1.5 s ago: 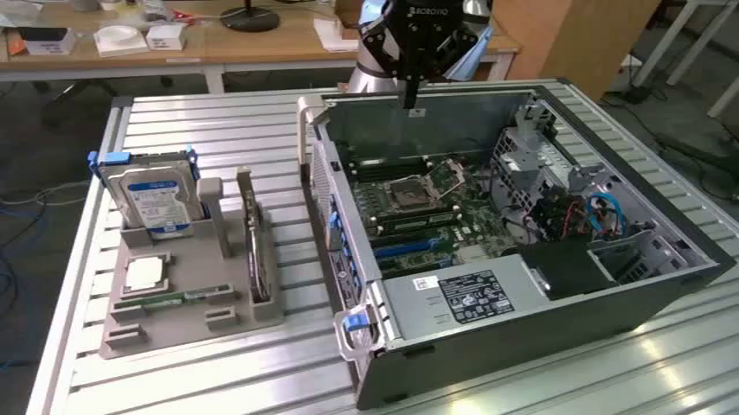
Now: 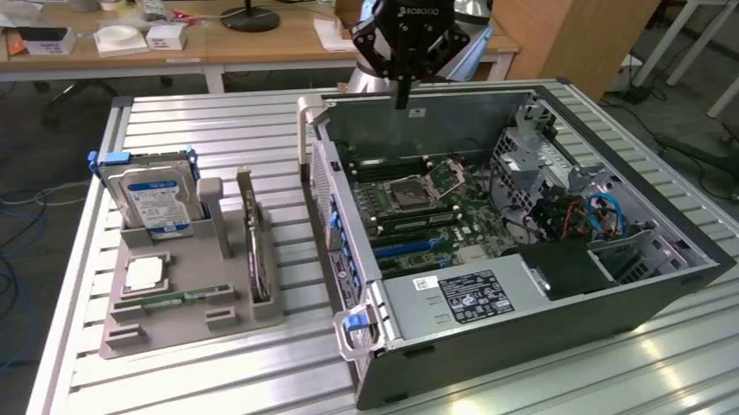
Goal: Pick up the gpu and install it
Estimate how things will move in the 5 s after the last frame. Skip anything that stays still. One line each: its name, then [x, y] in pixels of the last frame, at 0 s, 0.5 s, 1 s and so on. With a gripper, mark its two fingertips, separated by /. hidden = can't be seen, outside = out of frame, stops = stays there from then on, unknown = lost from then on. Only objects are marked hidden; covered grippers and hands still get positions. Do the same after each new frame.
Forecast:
gripper: [397, 107]/[397, 107] [387, 108]/[387, 108] [378, 109]/[378, 109] [369, 110]/[369, 110] [362, 110]/[362, 110] [355, 111]/[355, 111] [349, 111]/[348, 111] [340, 112]/[340, 112] [332, 113]/[331, 113] [324, 113]/[324, 113] [316, 114]/[316, 114]

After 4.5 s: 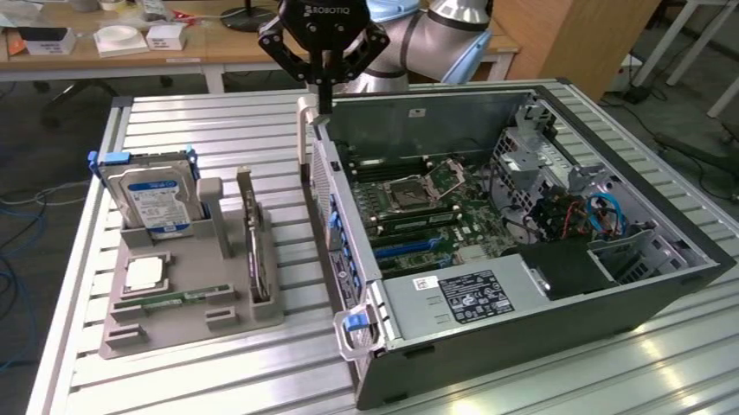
gripper: [324, 113]/[324, 113] [316, 114]/[316, 114] [307, 115]/[307, 115] [296, 116]/[296, 116] [285, 116]/[285, 116] [275, 117]/[275, 117] [264, 118]/[264, 118] [254, 119]/[254, 119] [243, 120]/[243, 120] [233, 121]/[233, 121] [226, 121]/[226, 121]

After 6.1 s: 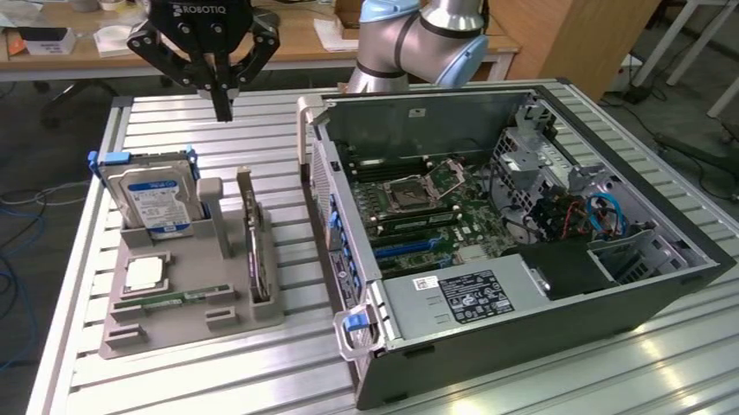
gripper: [226, 121]/[226, 121] [230, 121]/[221, 122] [238, 121]/[213, 122] [238, 121]/[212, 122] [237, 121]/[212, 123] [237, 122]/[212, 124] [236, 123]/[211, 125] stops

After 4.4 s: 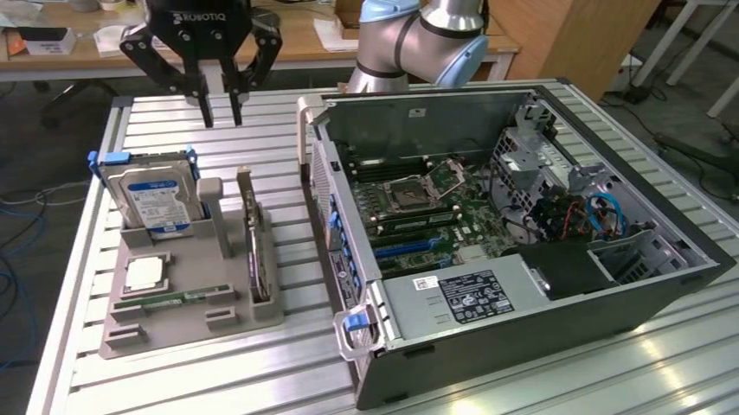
gripper: [237, 125]/[212, 127] [237, 128]/[212, 130] [238, 130]/[213, 132] [238, 134]/[213, 136] [239, 137]/[214, 140] [239, 140]/[214, 142] [240, 144]/[215, 147] [240, 147]/[215, 150] [240, 150]/[216, 152] [241, 154]/[217, 156] [242, 158]/[217, 160]

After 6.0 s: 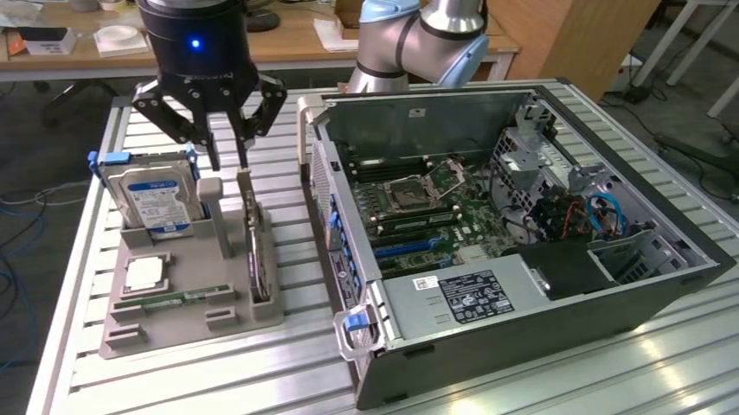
gripper: [243, 167]/[219, 170] [244, 174]/[220, 176] [245, 181]/[220, 184] [246, 188]/[221, 191] [247, 195]/[223, 198] [248, 201]/[224, 205] [249, 207]/[225, 210] [249, 209]/[226, 212] [249, 210]/[226, 213] [250, 214]/[227, 217] [251, 220]/[228, 223]

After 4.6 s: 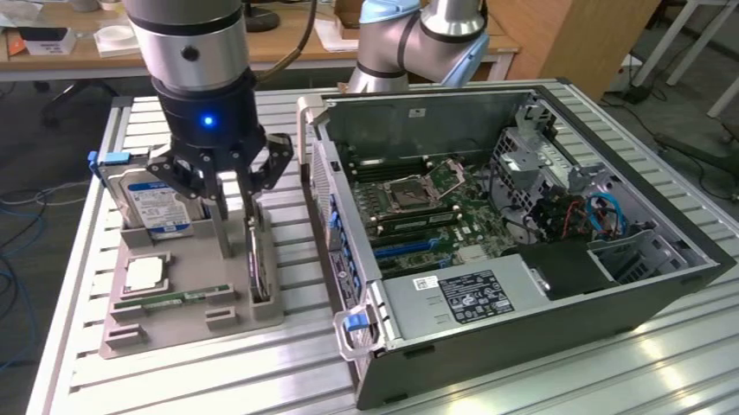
gripper: [250, 215]/[227, 218] [251, 221]/[228, 225] [252, 226]/[229, 230] [253, 228]/[230, 232] [256, 228]/[233, 232] [259, 229]/[237, 232] [259, 232]/[237, 235] [260, 236]/[238, 239] [260, 240]/[239, 243] stops

